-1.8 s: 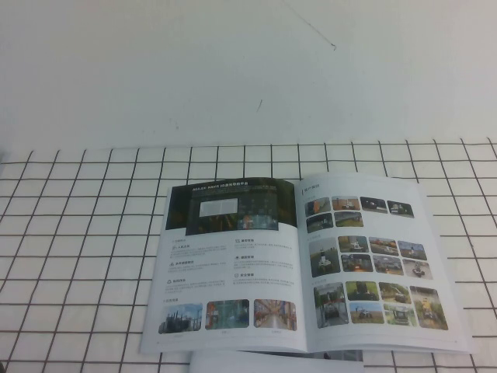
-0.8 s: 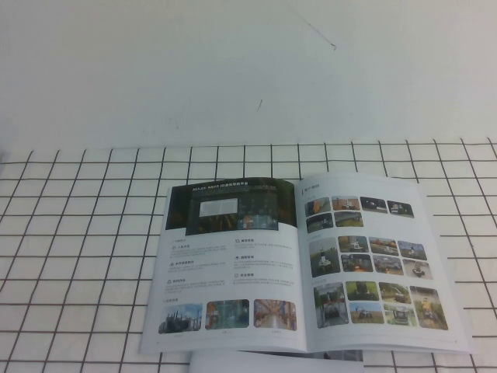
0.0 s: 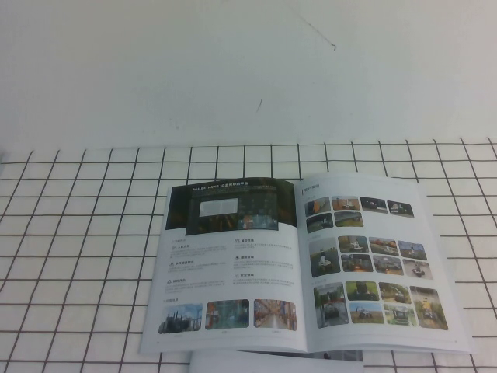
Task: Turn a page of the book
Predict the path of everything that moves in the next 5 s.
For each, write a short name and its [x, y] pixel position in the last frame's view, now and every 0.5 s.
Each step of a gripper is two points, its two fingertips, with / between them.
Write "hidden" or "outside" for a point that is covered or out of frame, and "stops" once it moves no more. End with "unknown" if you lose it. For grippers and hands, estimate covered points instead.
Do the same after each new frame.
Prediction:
robot's left gripper: outside [120, 201]/[120, 201] [276, 228]/[276, 228] [293, 260]/[293, 260] [288, 267]/[288, 267] [278, 260]/[278, 260] [272, 275]/[272, 275] stops
robot's right gripper: outside outside [469, 232]/[469, 231] [437, 256]/[454, 251] [429, 256]/[451, 251] [418, 252]/[439, 251] [416, 260]/[437, 259] [422, 267]/[445, 265] [421, 284]/[443, 284] [427, 289]/[450, 289] [432, 290]/[455, 290]

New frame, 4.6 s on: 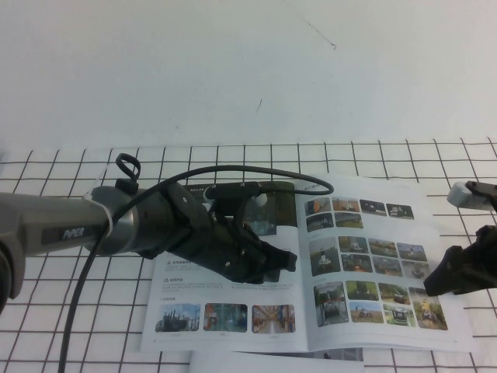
book page with photo grid and blank back: [375, 262] [374, 258] [374, 258] [374, 258] [370, 245] [369, 236] [372, 235] [358, 221] [333, 218] [309, 220] [280, 225]
robot's left gripper: [272, 276]/[272, 276] [272, 276]/[273, 276] [273, 276]/[273, 276] [273, 276]/[273, 276] [273, 277]/[273, 277] [273, 277]/[273, 277] [273, 276]/[273, 276] [274, 276]/[274, 276] [245, 209]/[245, 209] [226, 158]/[226, 158] [208, 150]/[208, 150]
robot's right gripper: [431, 290]/[455, 290] [431, 289]/[454, 290] [430, 289]/[453, 290] [429, 291]/[452, 292] [411, 285]/[431, 289] [407, 252]/[423, 256] [408, 210]/[423, 214] [372, 175]/[383, 183] [327, 180]/[339, 184] [287, 184]/[298, 185] [255, 185]/[264, 189]

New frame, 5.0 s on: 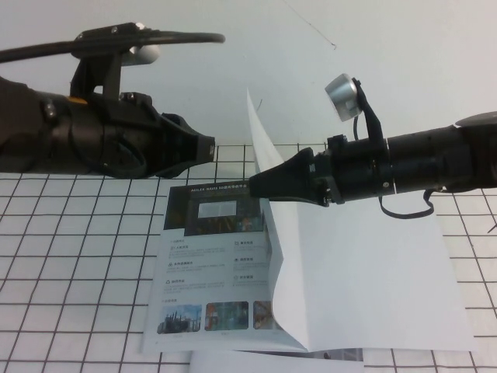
book page with photo grid and blank back: [280, 225] [269, 237] [267, 232] [231, 261] stops
robot's left gripper: [208, 150]/[208, 150] [203, 158]/[203, 158] [204, 158]/[204, 158] [204, 161]/[204, 161] [219, 193]/[219, 193] [246, 224]/[246, 224] [248, 267]/[248, 267] [238, 197]/[238, 197] [80, 97]/[80, 97] outside outside
robot's right gripper: [255, 185]/[264, 189] [240, 207]/[250, 208] [232, 199]/[243, 204] [239, 205]/[253, 206] [271, 246]/[271, 246] [328, 252]/[328, 252] [345, 280]/[345, 280] [368, 207]/[368, 207] outside outside outside

